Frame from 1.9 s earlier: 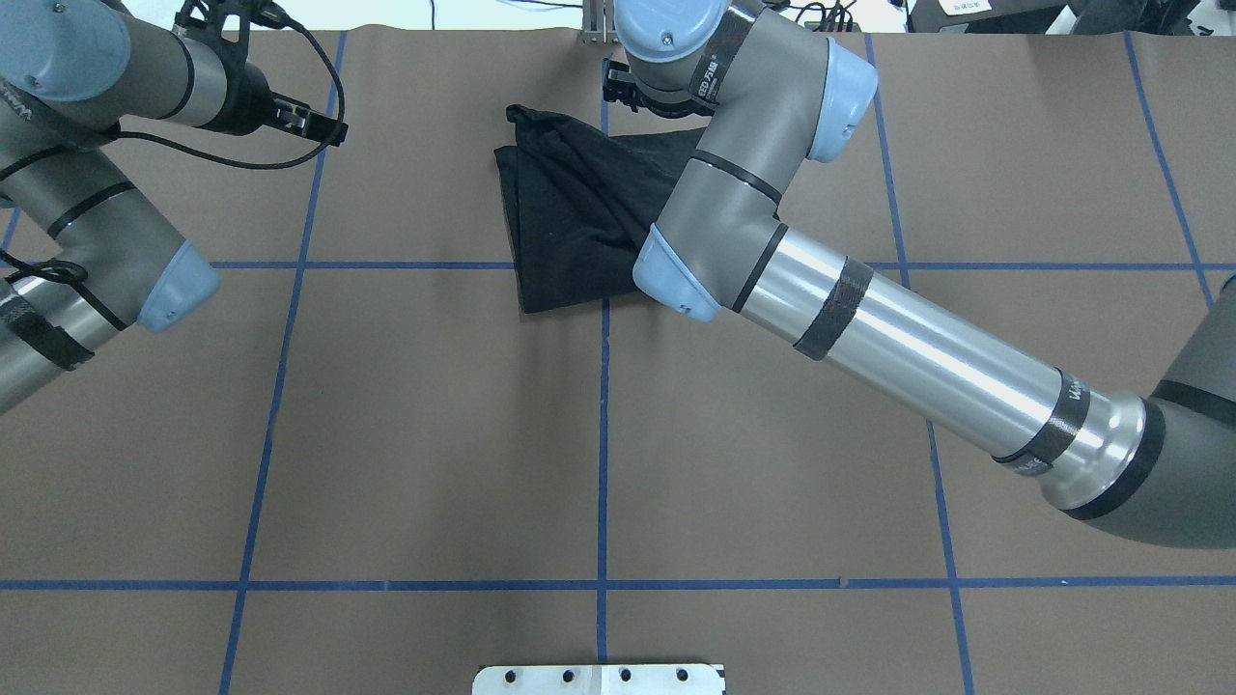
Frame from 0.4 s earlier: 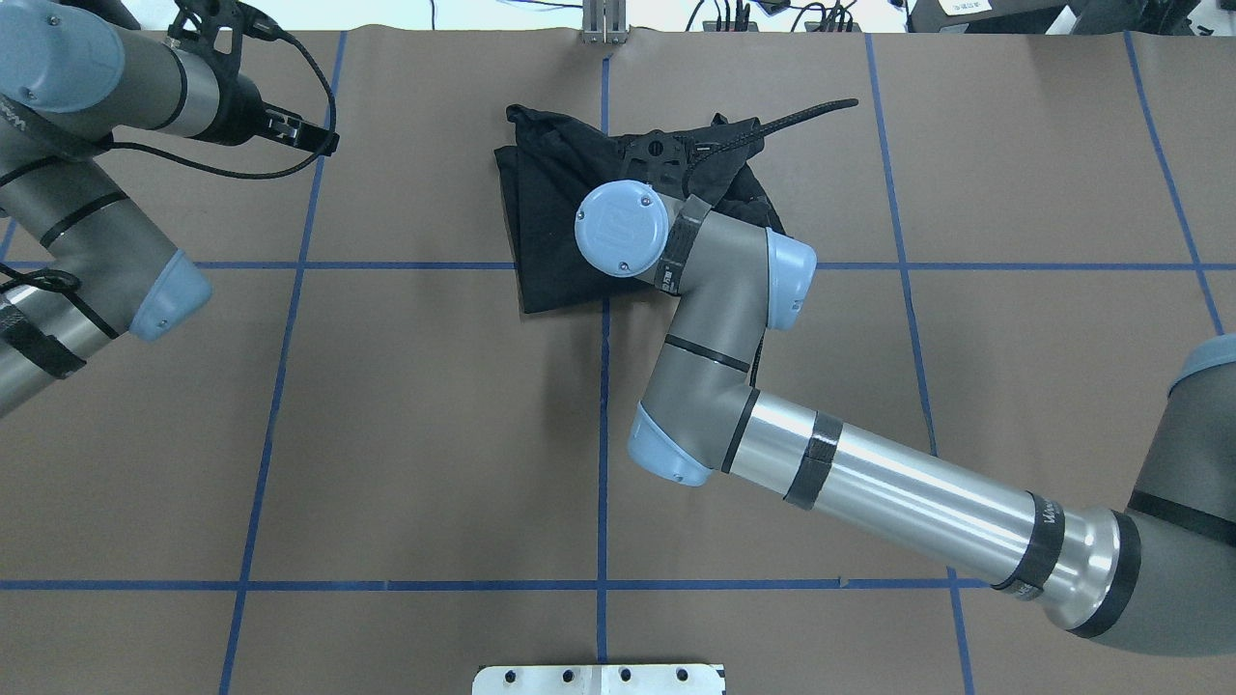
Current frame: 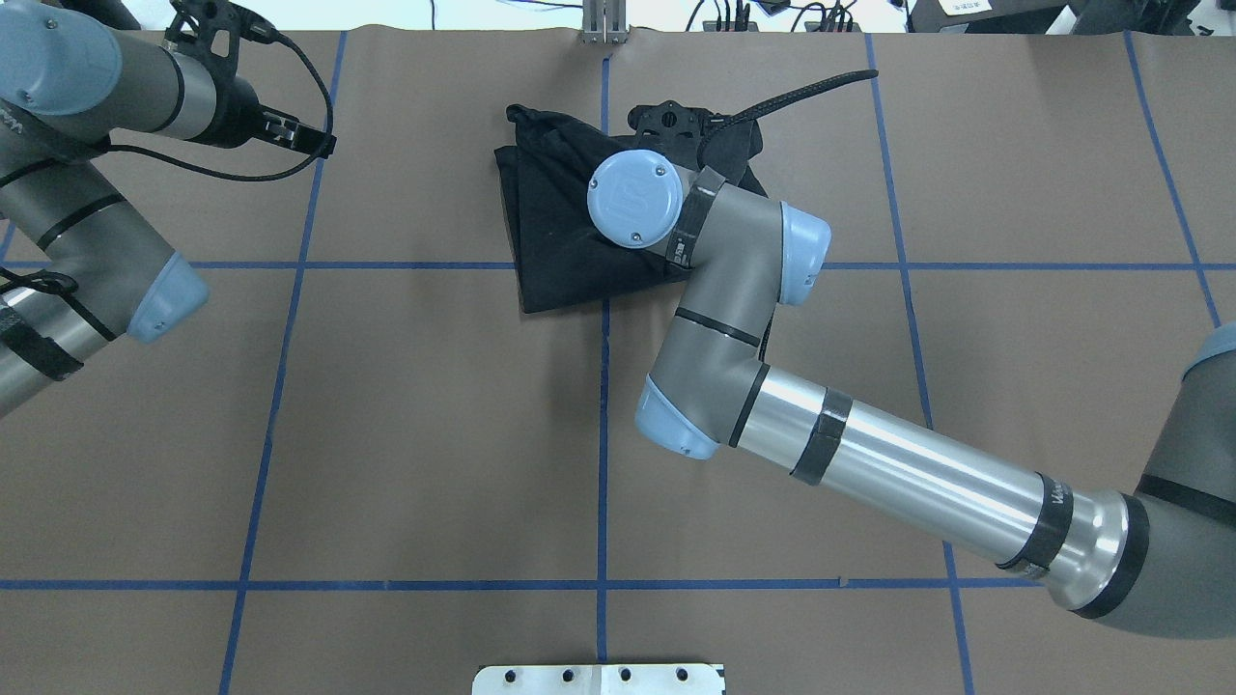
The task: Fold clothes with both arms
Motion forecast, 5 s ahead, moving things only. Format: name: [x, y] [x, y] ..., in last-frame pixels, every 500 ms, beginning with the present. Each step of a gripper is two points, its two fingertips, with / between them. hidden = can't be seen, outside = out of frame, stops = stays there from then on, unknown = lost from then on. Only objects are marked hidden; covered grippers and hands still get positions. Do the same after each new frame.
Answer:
robot's right gripper: [683, 208]/[684, 208] [727, 121]/[728, 121] [732, 72]/[733, 72] [713, 58]/[739, 61] [639, 96]/[708, 103] [625, 186]/[682, 181] [642, 218]/[681, 202] [672, 199]/[674, 199] [692, 141]/[692, 141] [668, 127]/[671, 126] [625, 201]/[679, 184]

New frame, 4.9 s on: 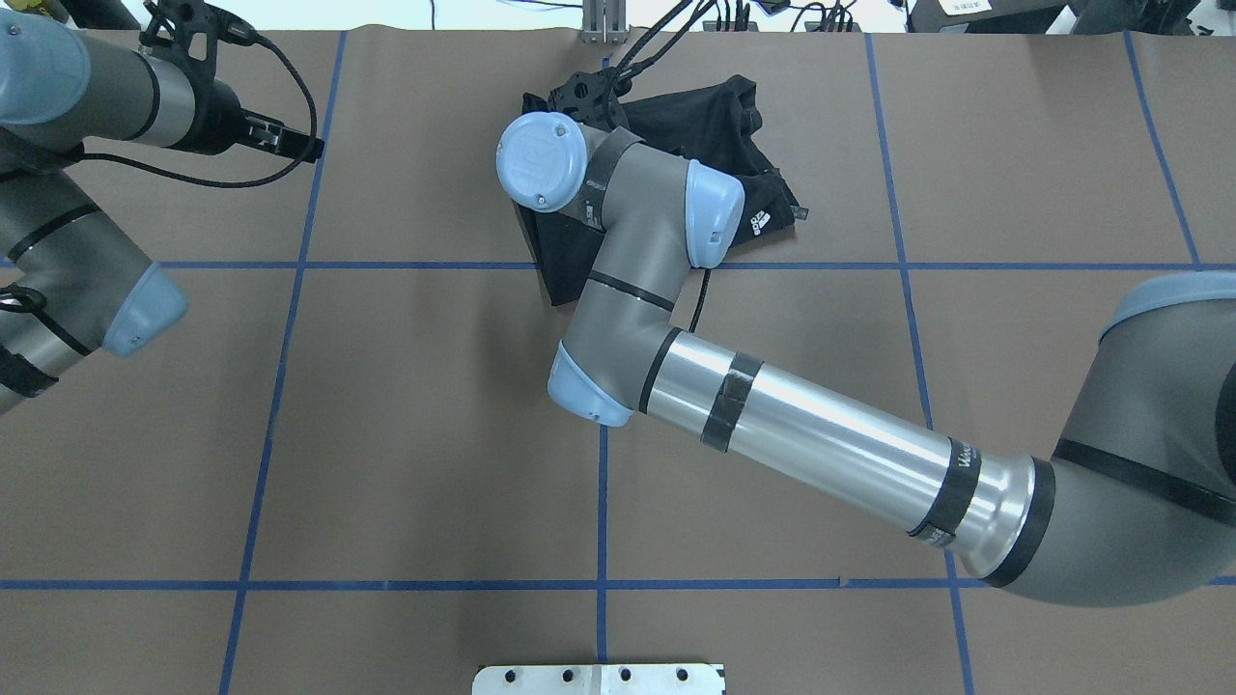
robot's left gripper: [255, 123]/[320, 150] [248, 129]/[312, 155] [248, 130]/[312, 156] [248, 130]/[313, 157] [249, 131]/[313, 157] [248, 128]/[313, 154] [246, 124]/[311, 151] [241, 126]/[306, 153] [214, 123]/[282, 157] [68, 69]/[146, 116] outside
robot's right gripper: [629, 192]/[678, 176] [641, 234]/[688, 217] [662, 225]/[686, 214] [678, 214]/[679, 213] [685, 162]/[686, 162] [690, 110]/[691, 109] [698, 94]/[701, 93] [674, 67]/[721, 57] [768, 90]/[843, 73] [979, 170]/[1056, 150] [1209, 238]/outside

